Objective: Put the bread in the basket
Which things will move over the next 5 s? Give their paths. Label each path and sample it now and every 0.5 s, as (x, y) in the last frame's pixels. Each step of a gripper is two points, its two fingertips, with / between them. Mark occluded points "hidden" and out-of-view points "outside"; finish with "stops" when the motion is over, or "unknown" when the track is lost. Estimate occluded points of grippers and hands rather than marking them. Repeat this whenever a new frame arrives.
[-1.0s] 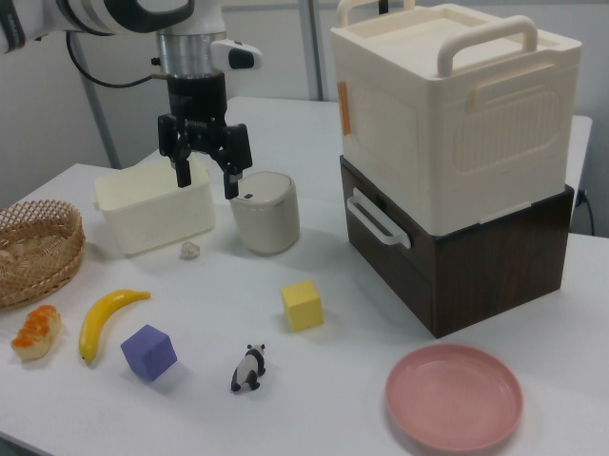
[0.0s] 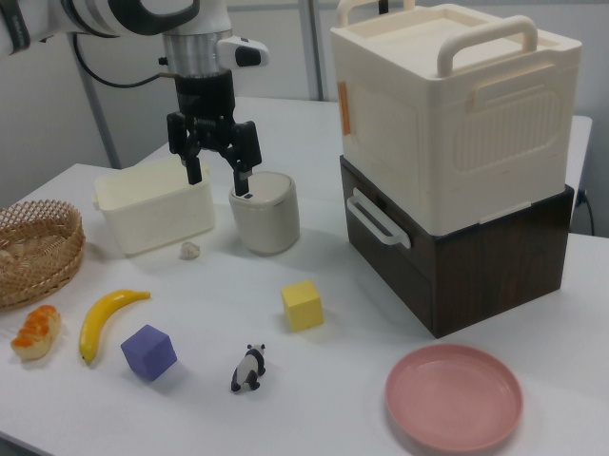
gripper: (244, 194)/(201, 184) (238, 194)/(194, 182) (234, 197)/(190, 184) (205, 205)/(161, 197) (143, 223)/(96, 220) (84, 275)/(33, 276) (63, 316)/(13, 321) (69, 319)/(21, 324) (72, 328)/(25, 333) (59, 324)/(12, 329) (49, 319)/(1, 323)

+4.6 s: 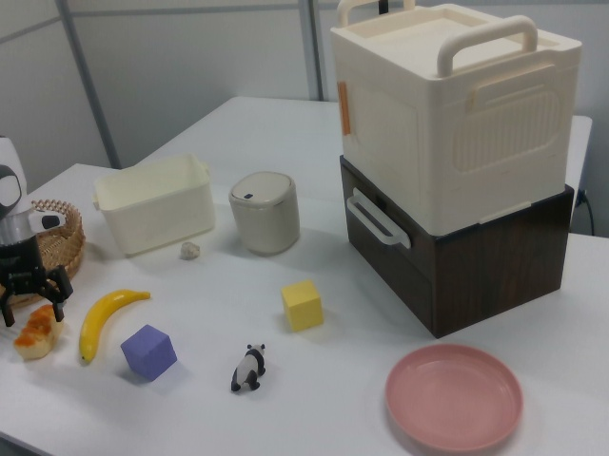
golden bread roll: (39, 333) (39, 333) (37, 333) (31, 324) (24, 297) (28, 260) (35, 221) (16, 223) (32, 249) (37, 255) (39, 257)
gripper: (59, 320)/(12, 325) (44, 322)/outside (47, 334)/(3, 337) (33, 336)/(22, 337) (19, 308)/(13, 308) (36, 257)/(29, 257) (34, 220)/(26, 220) (11, 225)/(1, 225) (22, 241)/outside (34, 215)/(4, 212) (124, 161)/(88, 155)

